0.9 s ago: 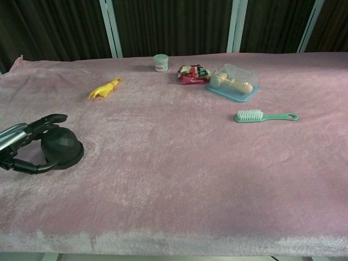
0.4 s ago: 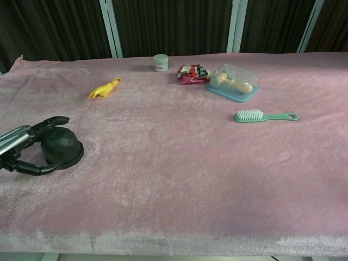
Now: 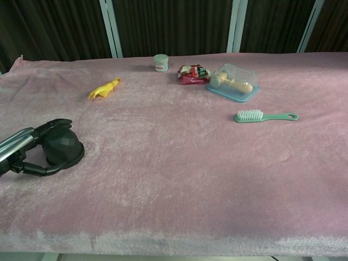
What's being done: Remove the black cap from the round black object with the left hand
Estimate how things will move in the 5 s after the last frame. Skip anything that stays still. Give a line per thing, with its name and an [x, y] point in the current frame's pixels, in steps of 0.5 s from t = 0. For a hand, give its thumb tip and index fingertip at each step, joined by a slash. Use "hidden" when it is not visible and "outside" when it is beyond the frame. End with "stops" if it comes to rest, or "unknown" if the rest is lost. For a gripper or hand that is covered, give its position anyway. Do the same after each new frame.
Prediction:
black dome-shaped cap: [62, 146] [64, 148] [52, 133] [37, 129] [47, 125] [39, 116] [34, 112] [57, 122] [70, 139] [74, 153] [74, 154]
round black tray with dice: [66, 154] [68, 157] [58, 141] [40, 134] [55, 136] [46, 126] [39, 119] [63, 130] [75, 147] [78, 162] [78, 161]
left robot hand: [66, 162]/[71, 125] [66, 162]/[75, 127] [56, 149]/[67, 111] [40, 147]/[57, 110] [46, 141]/[63, 102] [40, 131]/[54, 94] [39, 130]/[51, 90] [61, 138]/[71, 98] [74, 155]/[84, 117] [75, 170]/[87, 132] [69, 167]/[83, 126]

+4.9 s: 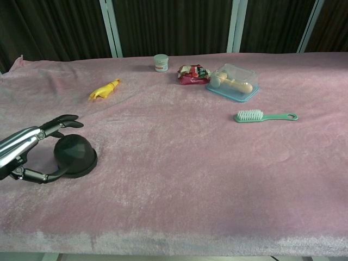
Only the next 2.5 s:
black dome-shaped cap: [74, 154] [75, 152] [72, 143] [44, 133] [34, 143] [34, 146]
left robot hand: [69, 167]/[83, 125] [70, 165]/[84, 129] [66, 156]/[79, 120] [39, 146]/[52, 111] [23, 150]/[38, 111] [4, 132]/[12, 91]

